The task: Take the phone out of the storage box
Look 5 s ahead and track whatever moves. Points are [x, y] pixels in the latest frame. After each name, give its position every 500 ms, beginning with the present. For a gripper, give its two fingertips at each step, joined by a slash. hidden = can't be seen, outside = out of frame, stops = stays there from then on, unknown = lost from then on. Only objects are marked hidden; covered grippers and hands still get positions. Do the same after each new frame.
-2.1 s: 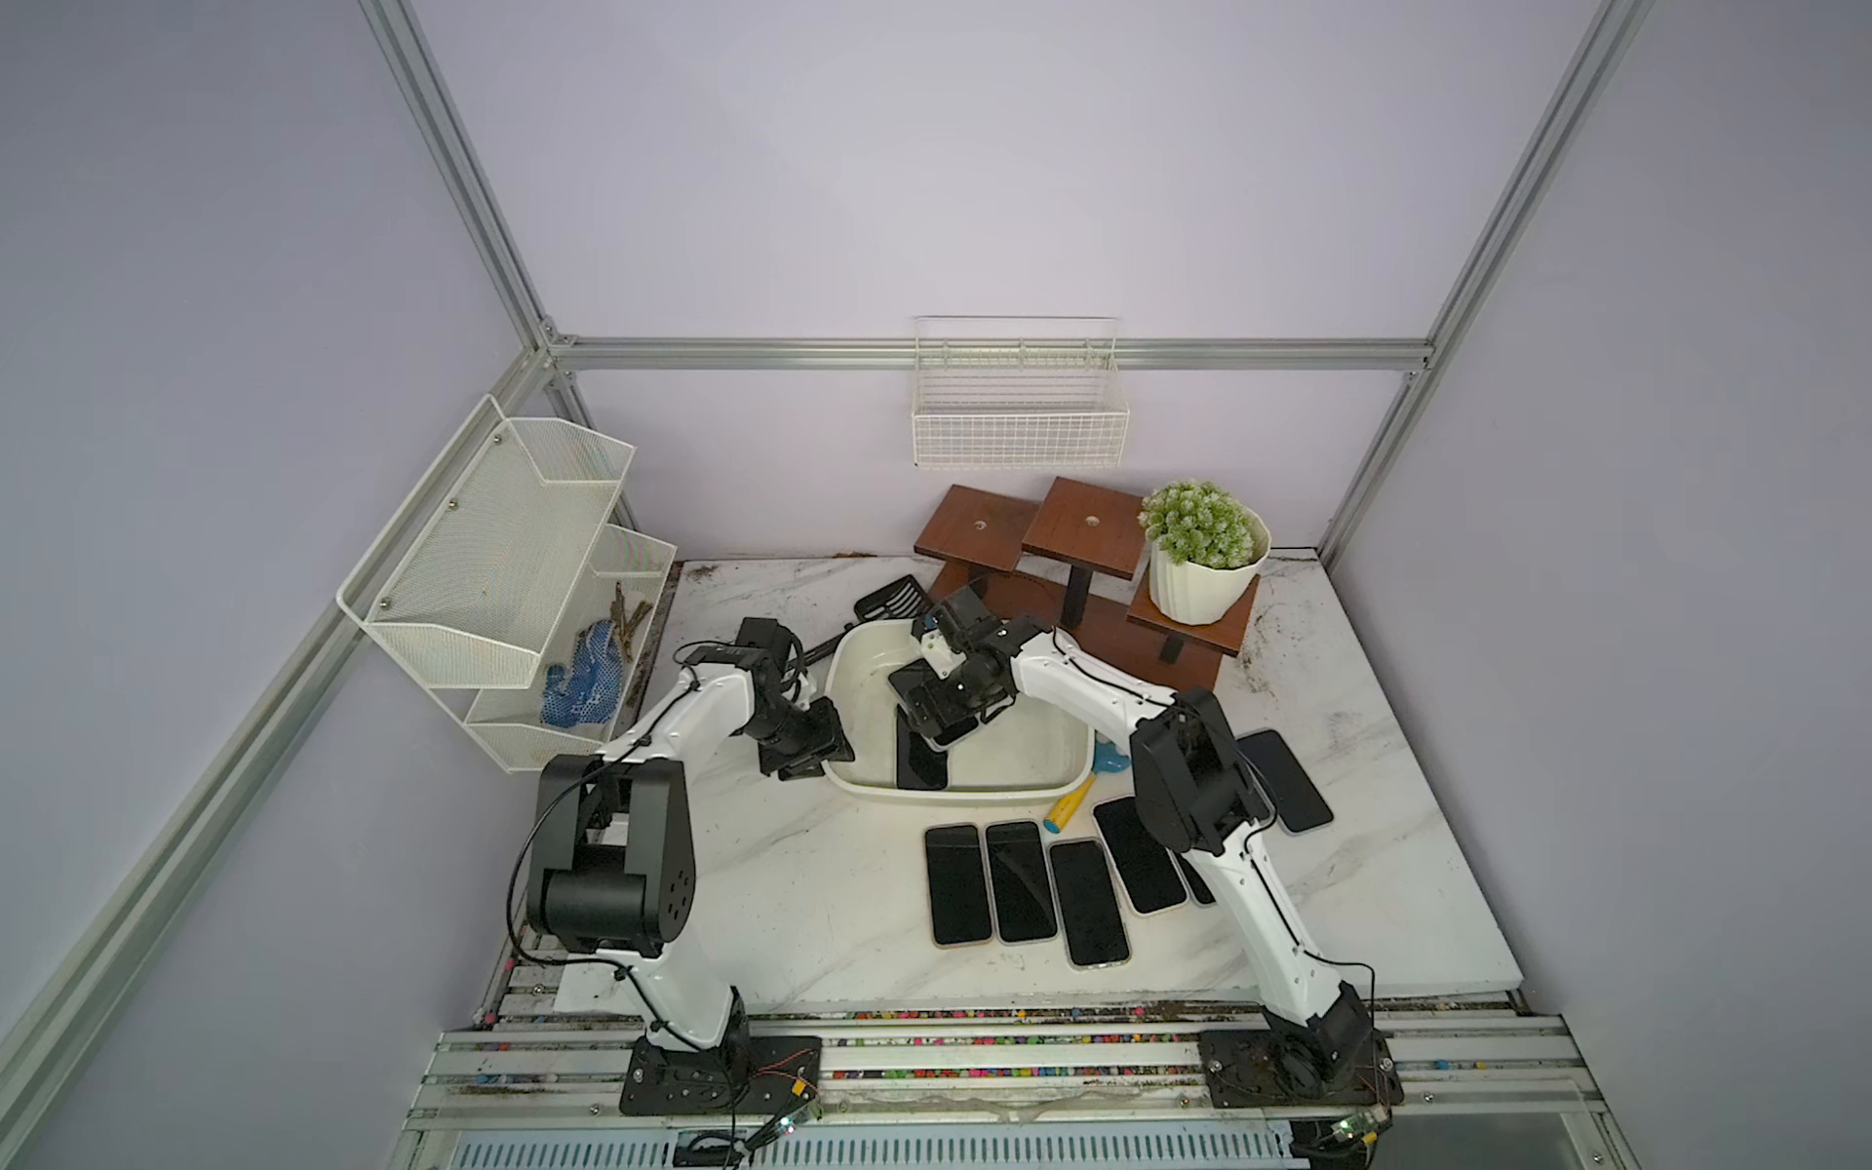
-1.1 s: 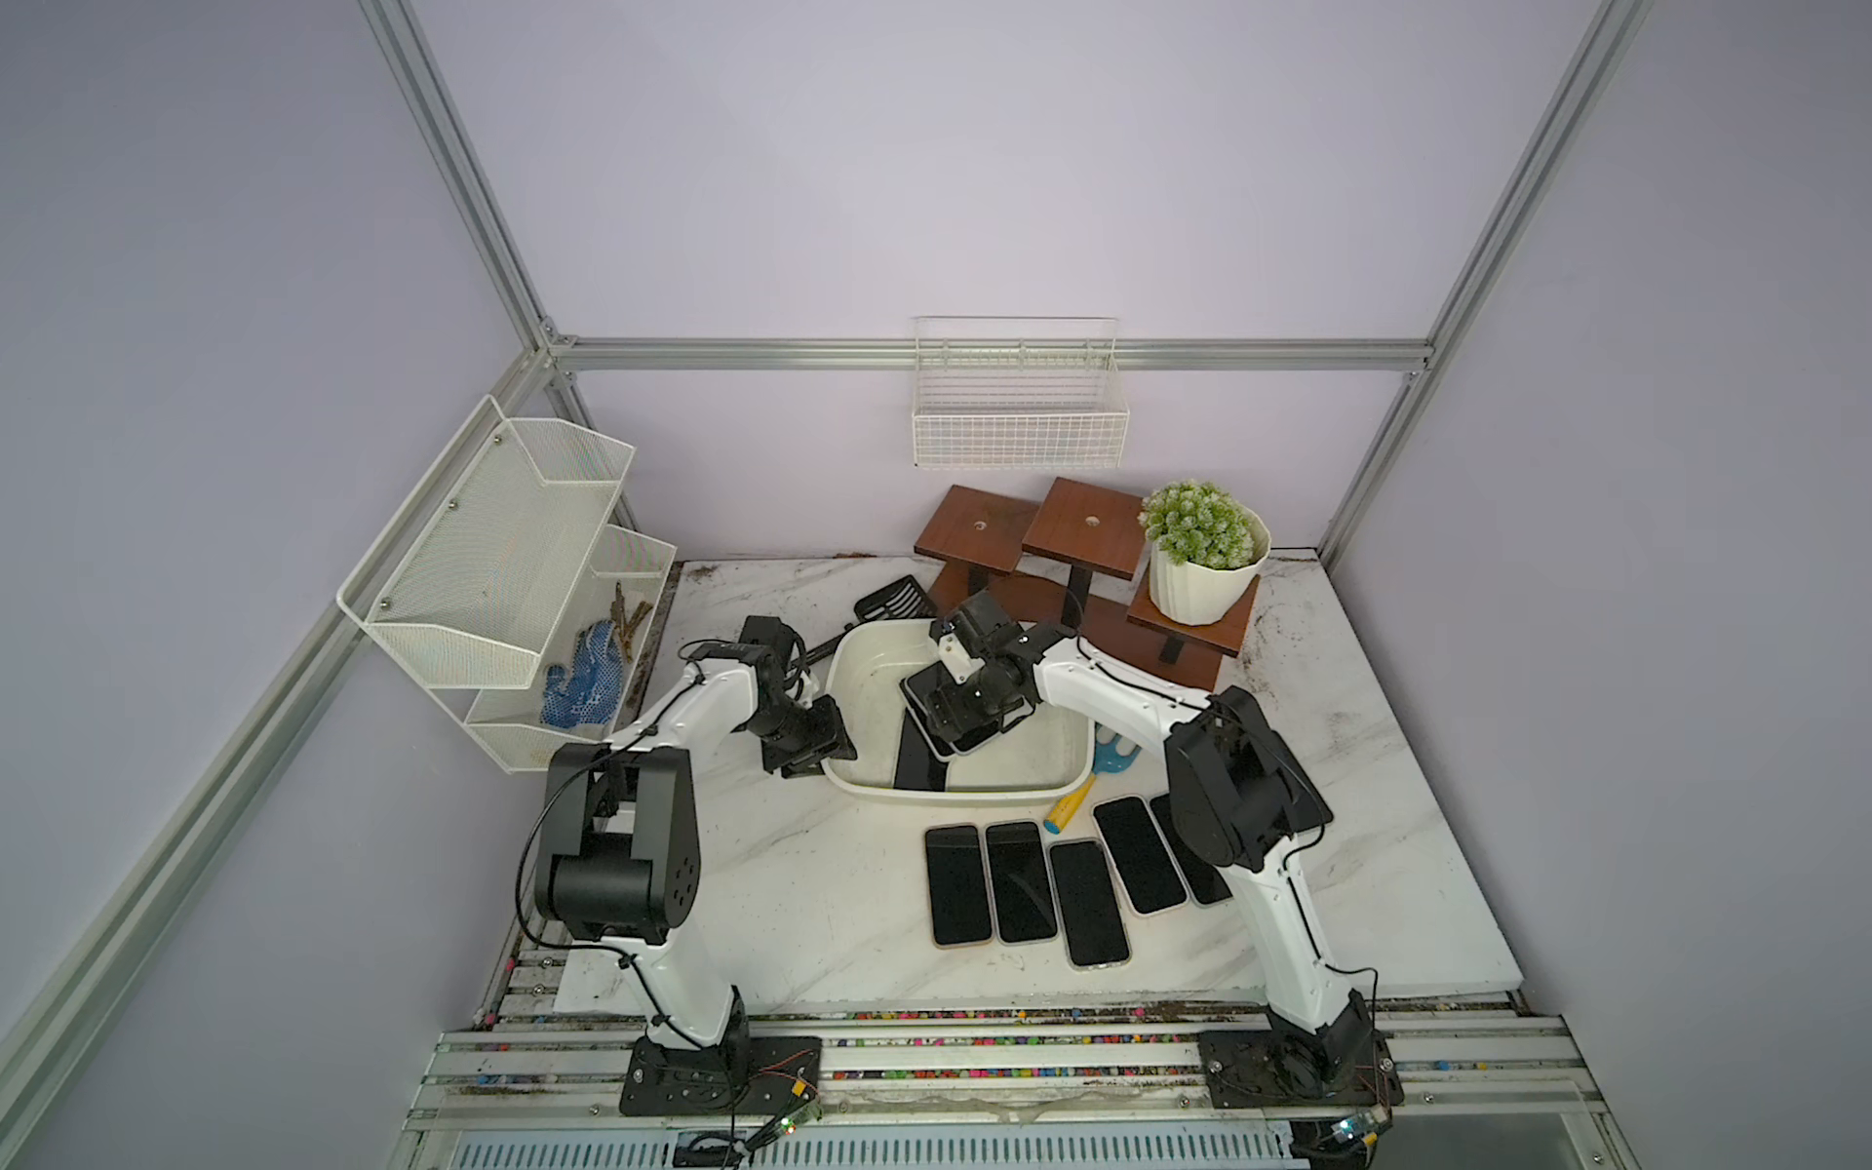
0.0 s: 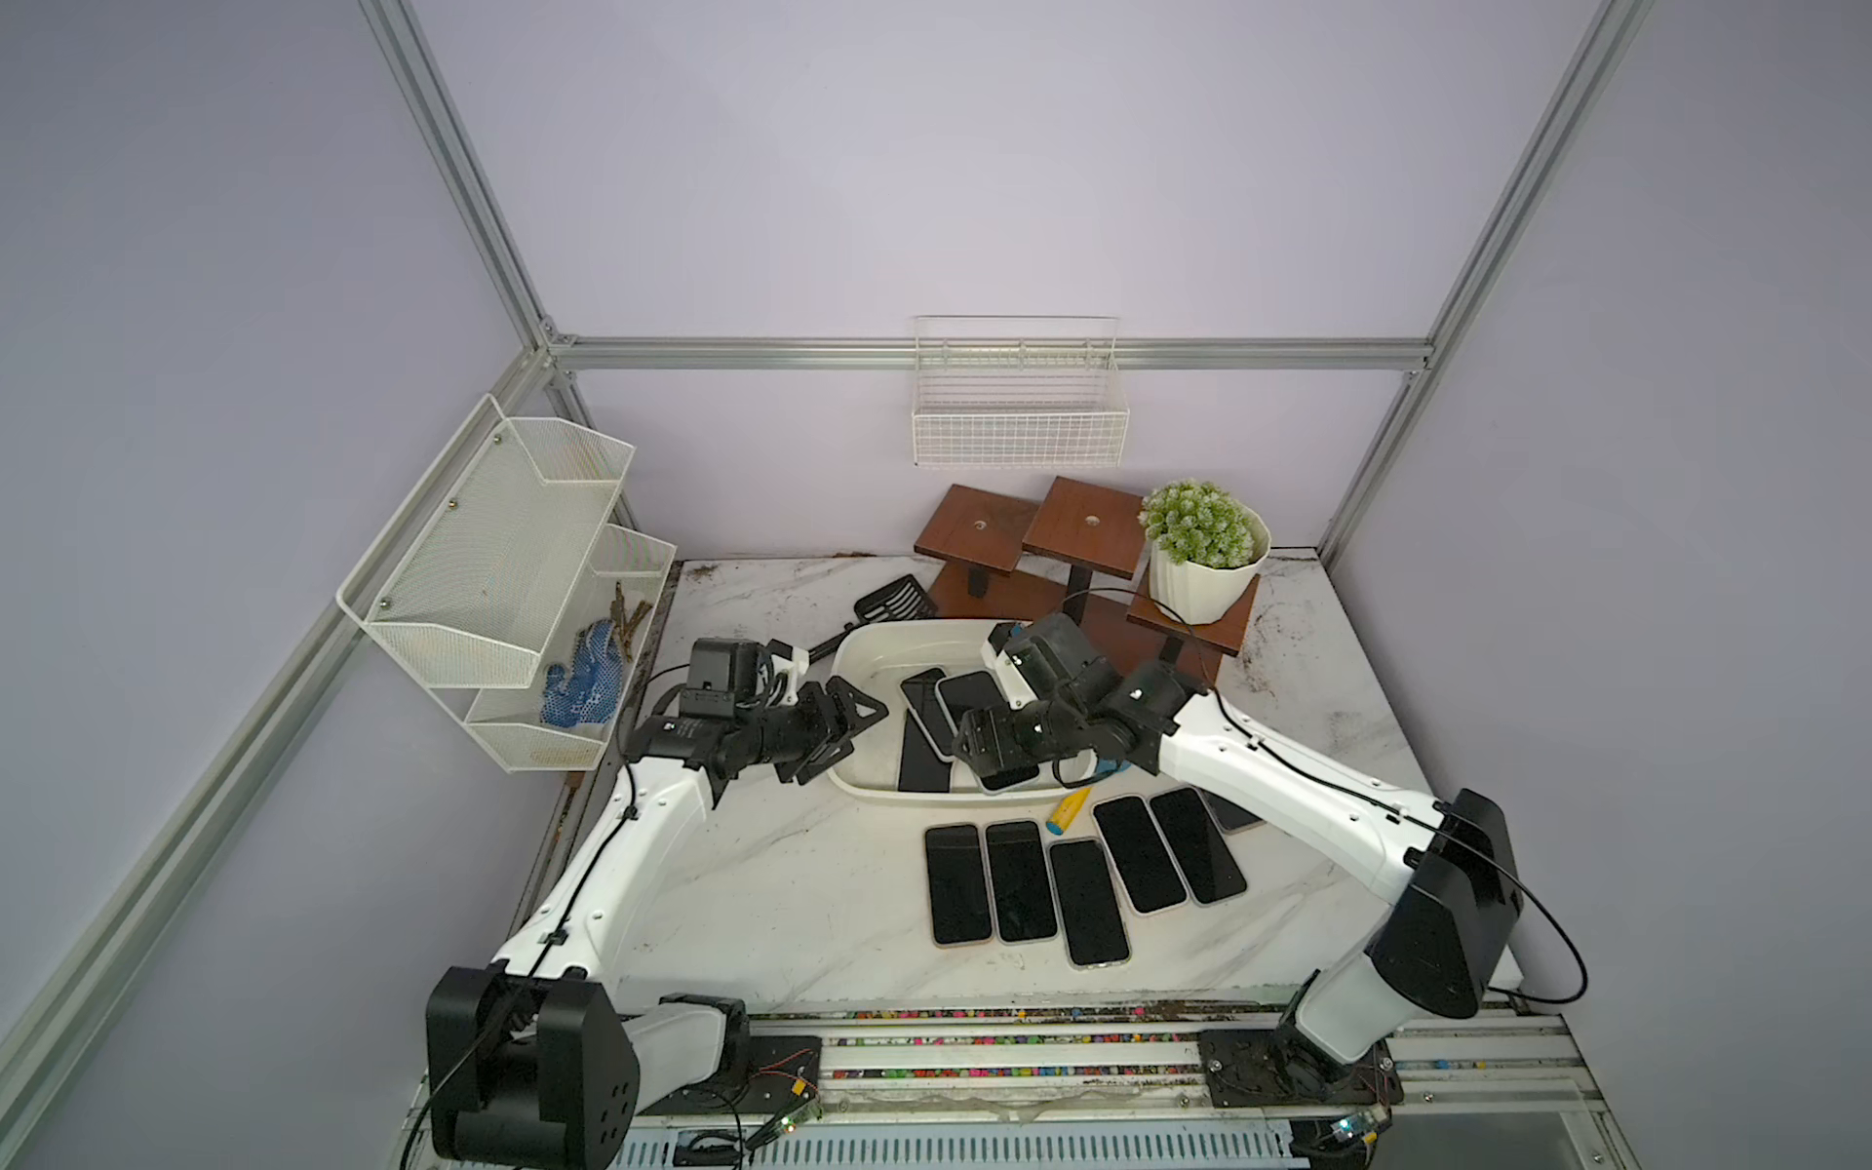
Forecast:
black phone with pale edge: [986, 728] [962, 766] [945, 775] [908, 838] [880, 895] stops
robot's left gripper: [853, 745]/[887, 710] [905, 742]/[931, 710] [923, 725]/[927, 721] [893, 789]/[899, 786] [866, 859]/[873, 856] [879, 851]/[885, 849] [888, 849]/[905, 842] [867, 855]/[903, 844] [856, 862]/[899, 849] [851, 852]/[896, 838] [839, 822]/[886, 798]
robot's right gripper: [958, 746]/[1011, 736] [929, 786]/[981, 771] [909, 790]/[962, 776] [931, 735]/[997, 724] [941, 726]/[1006, 714] [944, 731]/[1009, 717] [926, 754]/[991, 732] [920, 738]/[979, 707] stops

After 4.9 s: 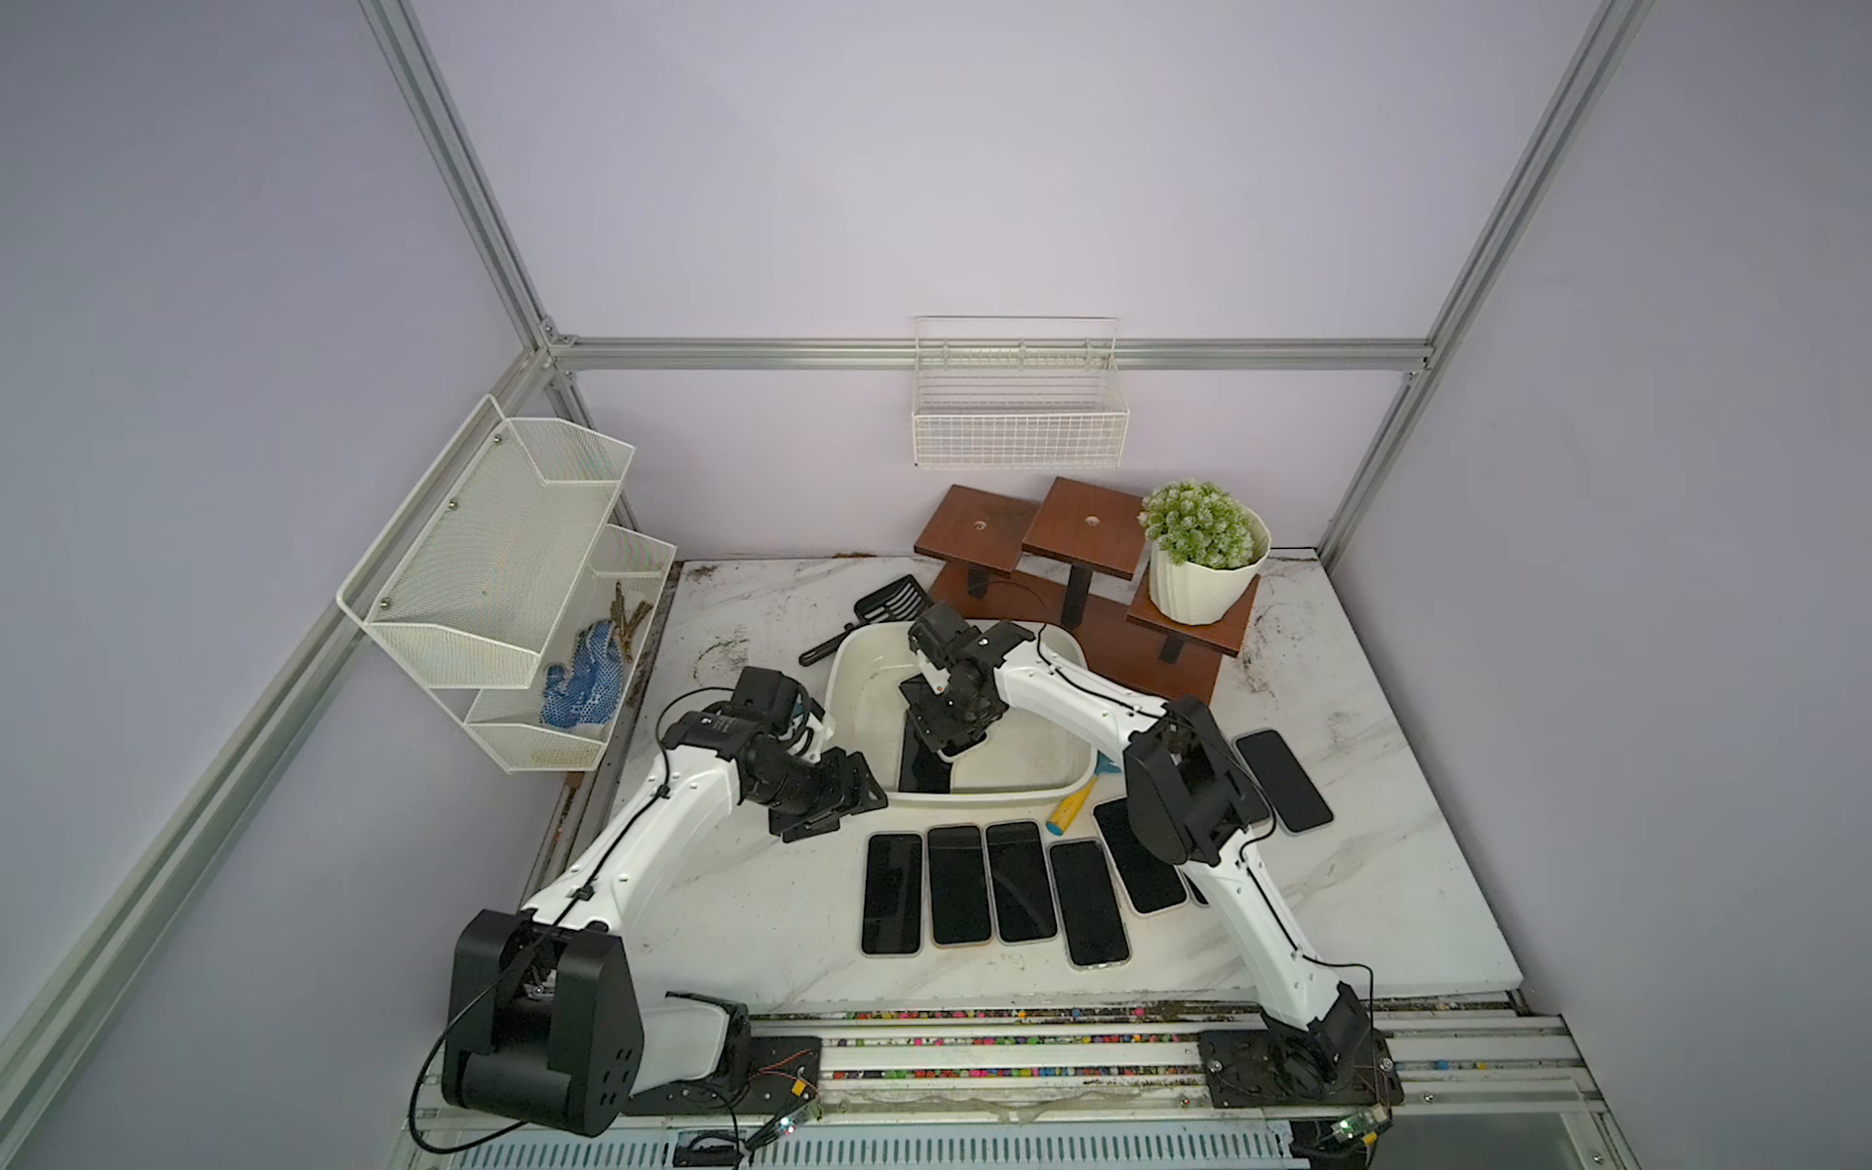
black phone with white case: [936, 717] [945, 711] [986, 716] [969, 735] [946, 754] [932, 777] [885, 834] [828, 891] [836, 868] [834, 855] [836, 852]
robot's left gripper: [841, 824]/[887, 802] [840, 805]/[893, 767] [868, 758]/[904, 714] [897, 752]/[929, 714] [918, 749]/[934, 732] [923, 748]/[928, 743] [873, 810]/[881, 806] [817, 870]/[827, 868] [835, 846]/[845, 844] [832, 837]/[841, 835] [830, 832]/[859, 824]
robot's right gripper: [927, 736]/[971, 713] [936, 733]/[981, 710] [966, 722]/[1016, 706] [952, 791]/[1002, 777] [918, 779]/[968, 763] [914, 785]/[970, 766] [962, 717]/[1022, 707] [963, 730]/[1021, 719] [980, 737]/[1038, 724] stops

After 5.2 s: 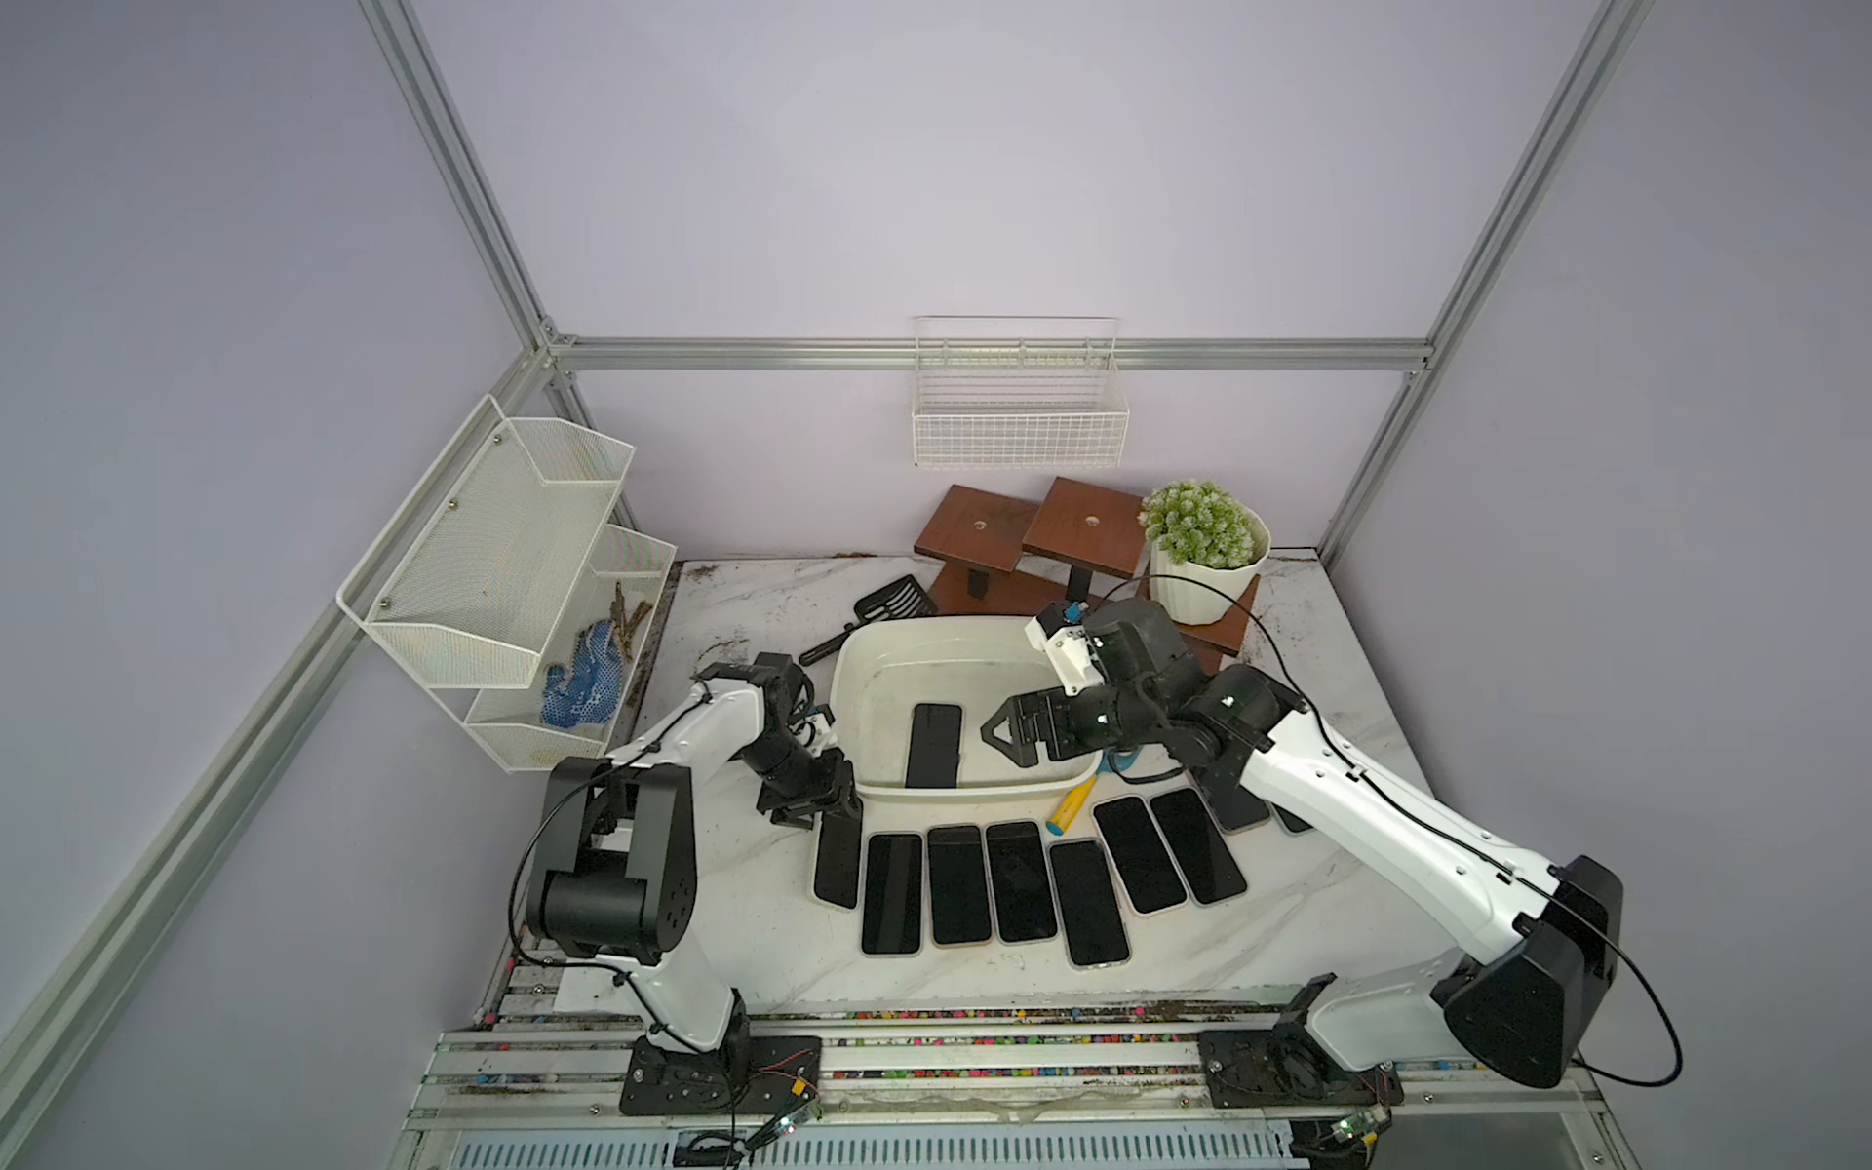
black phone: [933, 746] [933, 746] [933, 746] [933, 746] [933, 746] [933, 746] [933, 746] [932, 746] [940, 722] [915, 706] [819, 746]
robot's left gripper: [826, 832]/[863, 823] [788, 862]/[853, 848] [788, 743]/[862, 724] [886, 714]/[957, 715] [900, 724]/[966, 736] [910, 736]/[974, 749] [907, 737]/[970, 752] [916, 738]/[965, 748] [928, 722]/[977, 729] [918, 675]/[969, 677] [772, 725]/[832, 720]
robot's right gripper: [984, 732]/[1043, 719] [976, 730]/[1039, 723] [977, 692]/[1045, 689] [1061, 680]/[1132, 680] [1073, 719]/[1141, 720] [1068, 723]/[1134, 723] [1063, 720]/[1130, 718] [1061, 712]/[1129, 709] [1055, 709]/[1123, 707] [1045, 700]/[1111, 698] [1000, 700]/[1061, 701]

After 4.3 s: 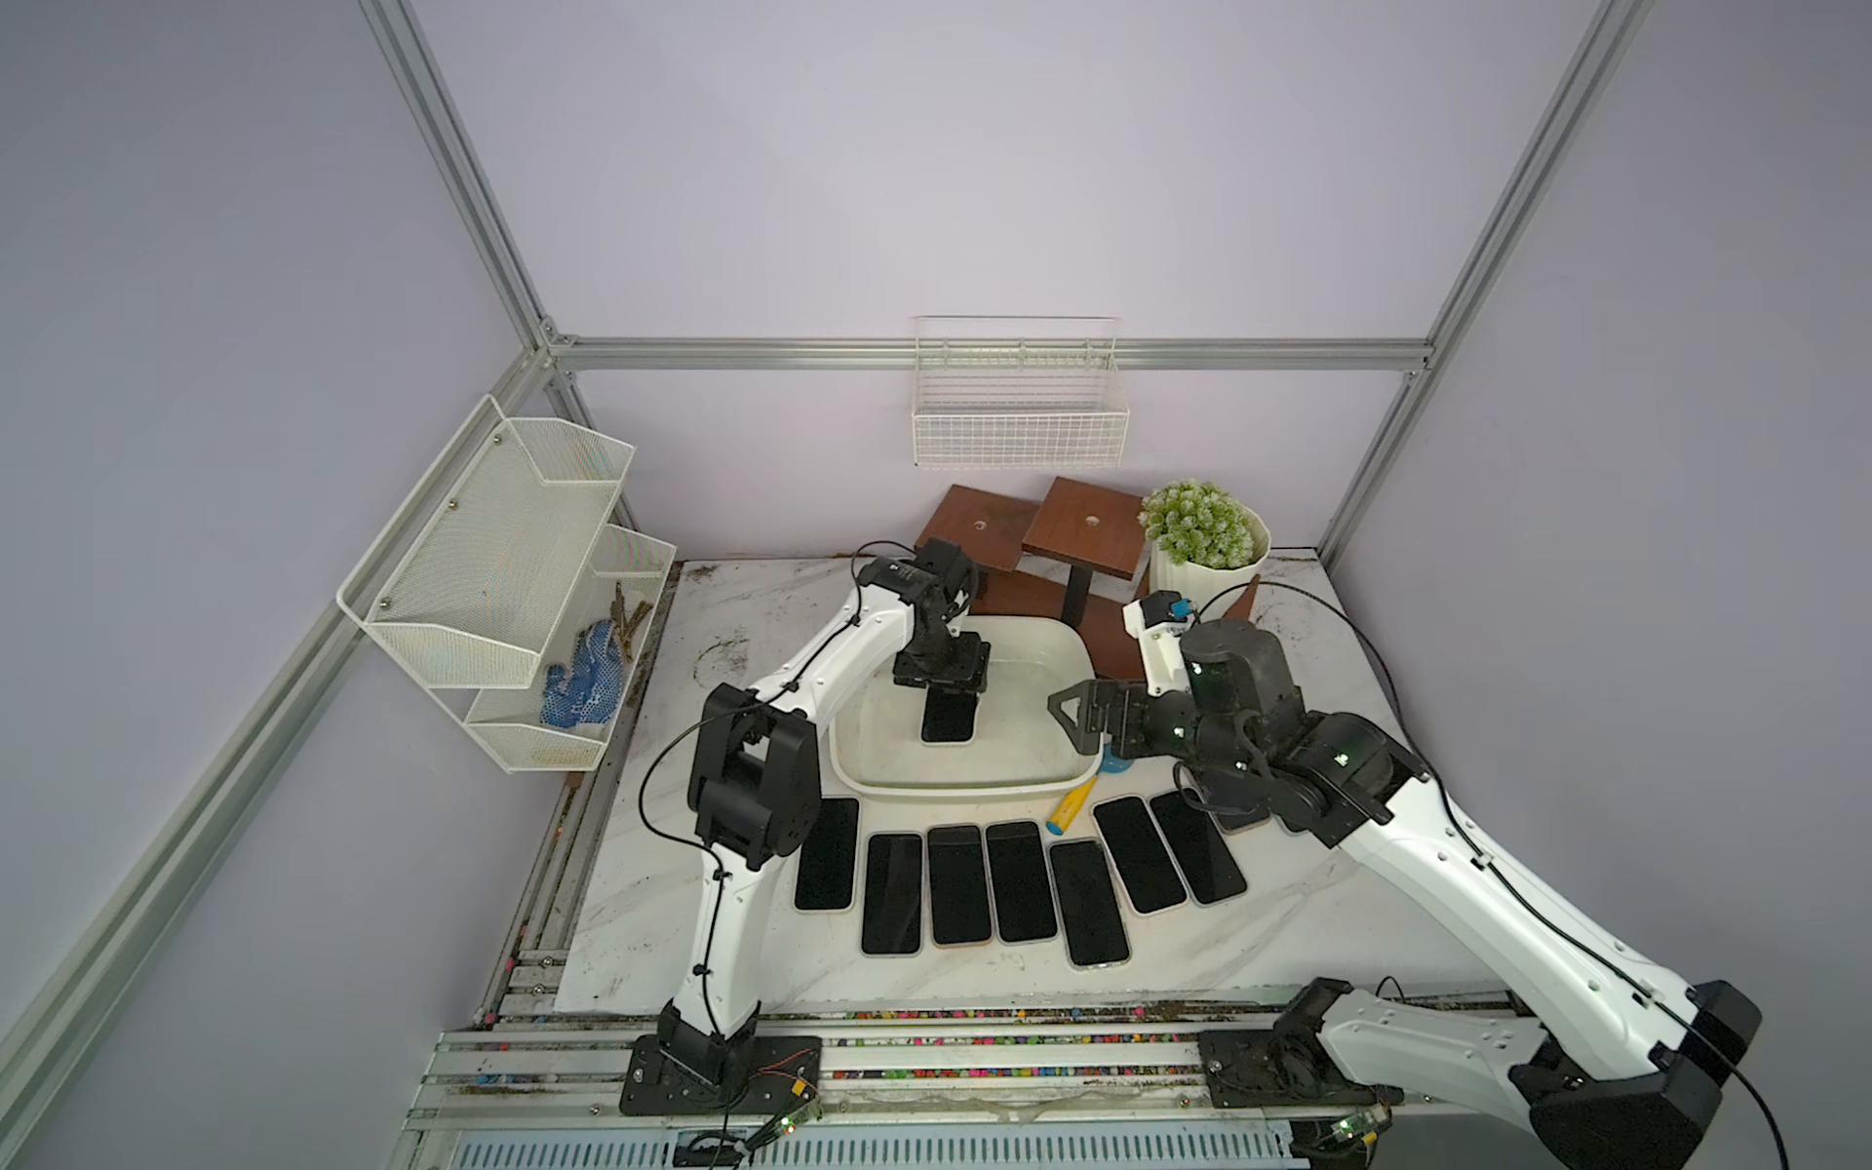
black phone: [954, 690] [858, 730] [761, 770] [755, 787] [757, 803] stops
robot's left gripper: [934, 682]/[984, 686] [847, 694]/[904, 693] [725, 762]/[785, 759] [730, 787]/[785, 788] [730, 798]/[790, 799] [741, 805]/[813, 797] [734, 755]/[810, 736] [693, 730]/[773, 699] [668, 746]/[749, 718] [670, 726]/[752, 714] [702, 716]/[776, 709]
robot's right gripper: [1052, 701]/[1119, 699] [1021, 698]/[1085, 697] [989, 696]/[1047, 699] [1028, 694]/[1090, 691] [1060, 712]/[1126, 709] [1074, 711]/[1141, 709] [1111, 668]/[1185, 671] [1163, 621]/[1234, 640] [1194, 685]/[1265, 701] [1214, 687]/[1285, 705] [1214, 680]/[1285, 697]

